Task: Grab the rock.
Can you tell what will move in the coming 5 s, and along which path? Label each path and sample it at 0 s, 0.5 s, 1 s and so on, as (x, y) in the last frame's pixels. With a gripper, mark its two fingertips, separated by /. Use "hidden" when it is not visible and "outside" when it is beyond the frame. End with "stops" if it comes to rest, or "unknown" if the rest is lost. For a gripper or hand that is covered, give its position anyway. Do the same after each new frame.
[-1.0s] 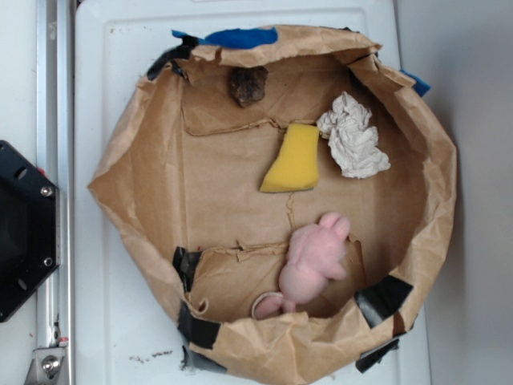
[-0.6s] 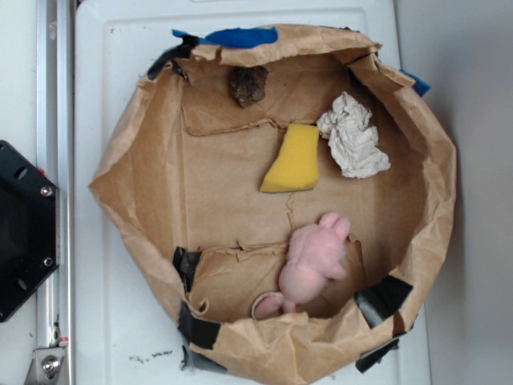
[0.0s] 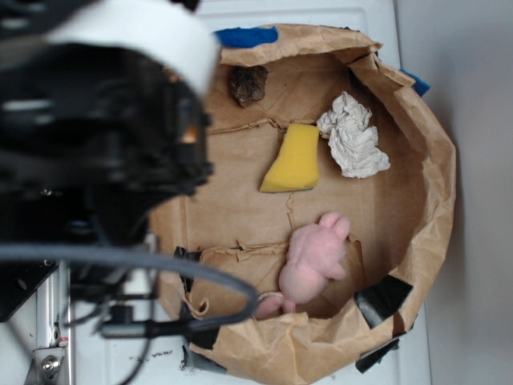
black robot gripper: (144, 84)/(164, 160) (216, 102)/(246, 165) (223, 108)/(255, 171) (263, 93)/(295, 151) (261, 98)/(294, 152) (251, 80)/(281, 132) (245, 80)/(274, 132) (234, 82)/(256, 136) (220, 84)/(231, 142) (210, 78)/(219, 136) (231, 63)/(244, 120)

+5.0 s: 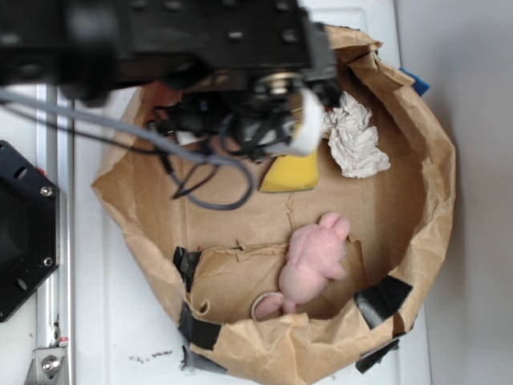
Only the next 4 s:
crumpled white paper: (354, 137) (354, 137) (354, 137) (354, 137) (354, 137) (357, 138) (356, 140) (350, 147) (349, 150)
black robot gripper: (231, 63)/(244, 120) (256, 54)/(267, 112) (255, 56)/(265, 115) (249, 57)/(258, 115) (244, 61)/(253, 116) (244, 64)/(252, 115) (245, 65)/(252, 111) (245, 68)/(251, 104) (274, 68)/(284, 101)

